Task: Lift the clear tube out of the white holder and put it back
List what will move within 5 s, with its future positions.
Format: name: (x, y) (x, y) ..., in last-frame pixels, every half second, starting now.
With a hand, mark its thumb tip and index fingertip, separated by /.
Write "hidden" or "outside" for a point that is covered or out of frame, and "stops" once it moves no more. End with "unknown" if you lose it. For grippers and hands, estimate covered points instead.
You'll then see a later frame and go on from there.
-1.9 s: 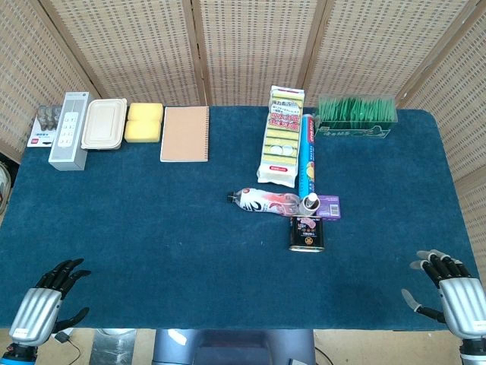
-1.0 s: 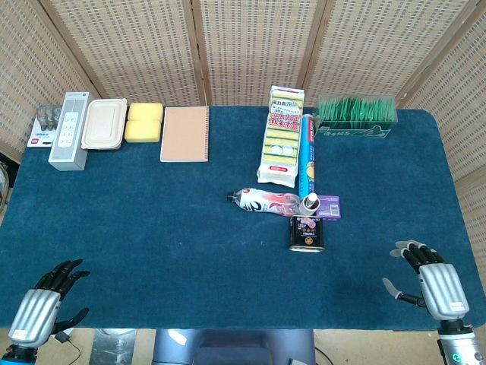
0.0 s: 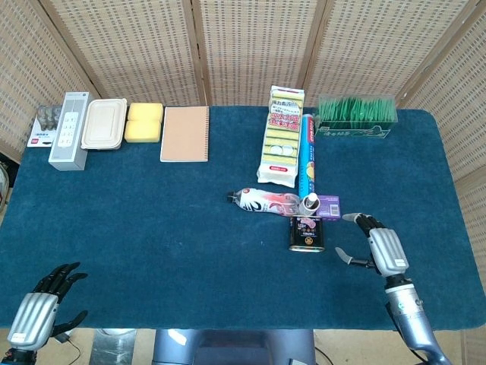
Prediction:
right robot hand: (336, 248)/(342, 217) (328, 233)/(336, 198) (318, 224)/(327, 190) (306, 225)/(313, 191) (295, 222)/(301, 194) (298, 215)/(304, 187) (302, 214)/(308, 192) (302, 212)/(307, 193) (303, 210)/(307, 193) stops

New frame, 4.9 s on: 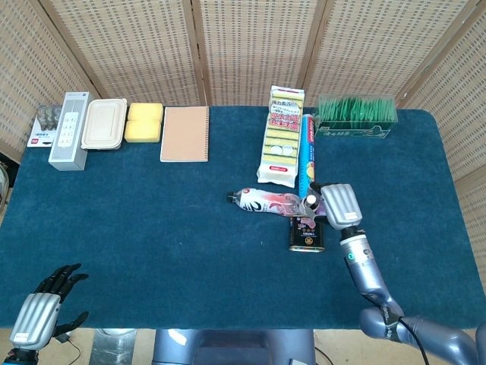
clear tube with white cap: (307, 205) (306, 202) (307, 198) (311, 195) (317, 191) (324, 188) (332, 185) (349, 184) (365, 187) (362, 189) (355, 191)
right robot hand: (306, 208)/(308, 194) (305, 205)/(308, 190) (306, 201)/(310, 187) (310, 198)/(312, 186) (315, 196)/(317, 184) (320, 193)/(323, 182) (328, 191)/(332, 179) (345, 191)/(350, 177) (361, 193)/(367, 180) (359, 195)/(364, 183) (351, 197)/(356, 185)

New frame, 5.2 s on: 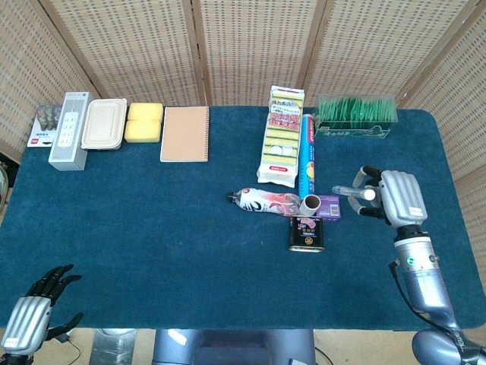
clear tube with white cap: (353, 192) (339, 195) (327, 200) (317, 202) (311, 201) (317, 196) (322, 197) (319, 200) (311, 205) (307, 209) (307, 212)
right robot hand: (349, 197)/(355, 186) (336, 200)/(339, 189) (326, 205)/(329, 194) (315, 206)/(318, 196) (308, 206)/(312, 196) (313, 202)/(317, 191) (318, 203)/(322, 192) (315, 204)/(319, 194) (310, 208)/(313, 197) (306, 211)/(309, 199) (308, 212)/(310, 193)

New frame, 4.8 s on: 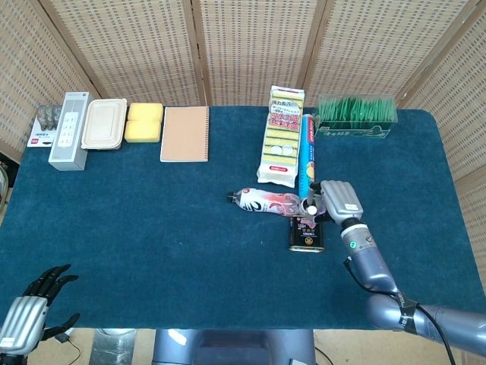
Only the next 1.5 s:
right robot hand: (305, 212)/(310, 201) (312, 213)/(310, 182) (346, 209)/(345, 174) (375, 236)/(377, 198)

